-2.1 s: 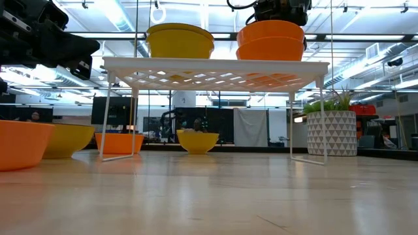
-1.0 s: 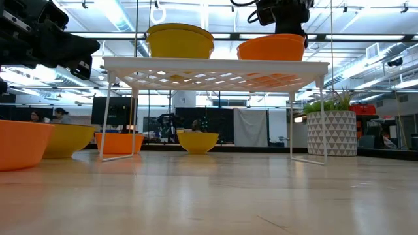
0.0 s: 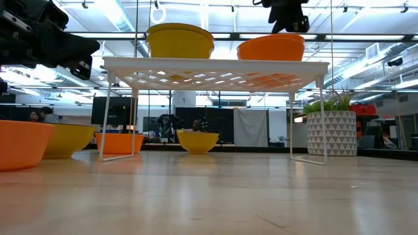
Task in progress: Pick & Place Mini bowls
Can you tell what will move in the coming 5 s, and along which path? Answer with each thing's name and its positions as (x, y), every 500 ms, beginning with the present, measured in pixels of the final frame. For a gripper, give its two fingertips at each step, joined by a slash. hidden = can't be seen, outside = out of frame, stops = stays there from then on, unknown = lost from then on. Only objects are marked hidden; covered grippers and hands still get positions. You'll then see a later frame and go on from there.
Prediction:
robot's right gripper: (270, 23)/(274, 33) (262, 20)/(266, 29) (257, 20)/(261, 29) (251, 28)/(256, 37) (237, 42)/(242, 50) (228, 69)/(235, 75) (223, 75)/(229, 81) (219, 72)/(225, 79) (224, 47)/(228, 54) (253, 16)/(253, 25) outside/(271, 4)

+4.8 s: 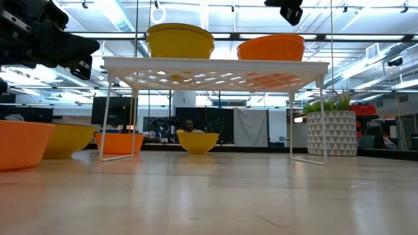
robot's right gripper: outside/(265, 3) outside/(288, 5) (327, 8)/(327, 8) (327, 10)/(327, 10) (337, 17)/(337, 17) (340, 22)/(340, 22) (344, 27)/(344, 27) (343, 37)/(343, 37) (340, 47)/(340, 47) stops

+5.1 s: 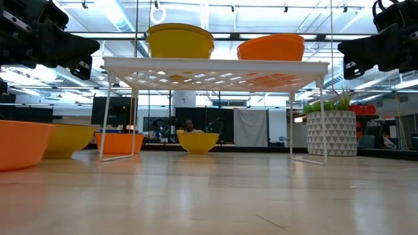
robot's left gripper: (97, 44)/(95, 43) (97, 44)/(95, 43) (97, 44)/(95, 43) (99, 43)/(97, 42) (97, 2)/(95, 1) outside outside outside outside outside outside

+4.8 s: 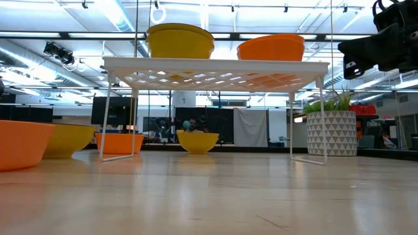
robot's left gripper: outside outside outside outside (174, 0)/(174, 0) (174, 26)/(174, 26) (176, 49)/(176, 49) (178, 67)/(178, 67) (179, 79)/(179, 79) (179, 94)/(184, 91) (183, 102)/(192, 97)

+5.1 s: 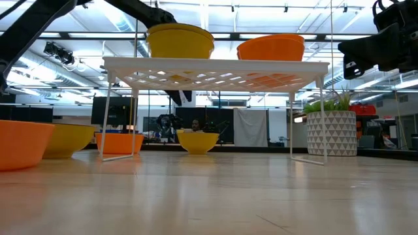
robot's left gripper: (182, 105)/(192, 100) (184, 116)/(193, 112) (181, 126)/(190, 123) (178, 132)/(188, 129) (178, 135)/(189, 132) (178, 136)/(189, 134) (180, 136)/(188, 134) (181, 136)/(189, 134) (183, 137)/(190, 135) (182, 139)/(190, 138) (183, 139)/(189, 138)

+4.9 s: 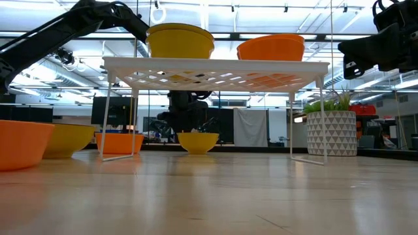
yellow bowl: (198, 143) (198, 143) (197, 143) (196, 141) (194, 126) (193, 95) (193, 63) (193, 30) (193, 1) (197, 0) (183, 11)
robot's left gripper: (182, 139)/(189, 138) (183, 139)/(187, 138) (185, 138)/(186, 138) (187, 136)/(187, 135) (183, 124)/(183, 123) (182, 93)/(182, 92) (186, 58)/(186, 58) (188, 34)/(188, 33) (188, 5)/(188, 4) (191, 3)/(191, 3) (175, 21)/(175, 20)

